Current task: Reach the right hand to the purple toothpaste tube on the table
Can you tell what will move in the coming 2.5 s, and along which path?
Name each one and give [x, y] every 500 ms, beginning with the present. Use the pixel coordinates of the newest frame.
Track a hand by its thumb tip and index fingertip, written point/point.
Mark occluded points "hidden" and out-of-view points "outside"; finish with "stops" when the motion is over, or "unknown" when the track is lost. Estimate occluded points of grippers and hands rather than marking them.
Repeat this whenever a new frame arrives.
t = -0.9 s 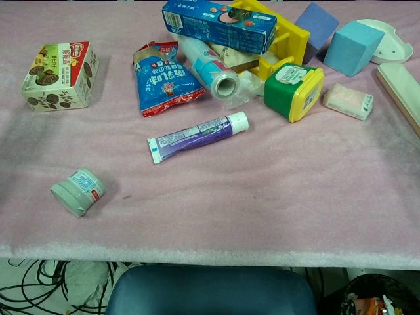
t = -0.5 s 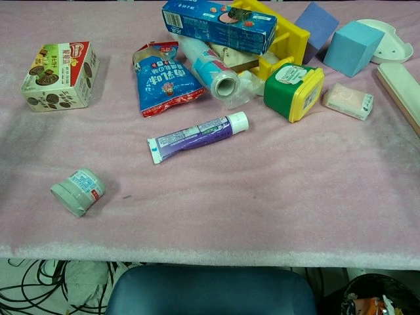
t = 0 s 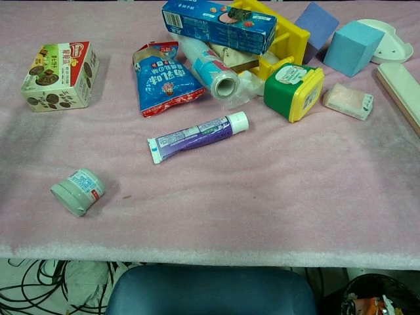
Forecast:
five-fingered robot hand: outside [322, 95]/[335, 20] [212, 143]/[185, 78] [177, 166]/[142, 115] [185, 159]/[157, 124] [187, 151]/[173, 132]

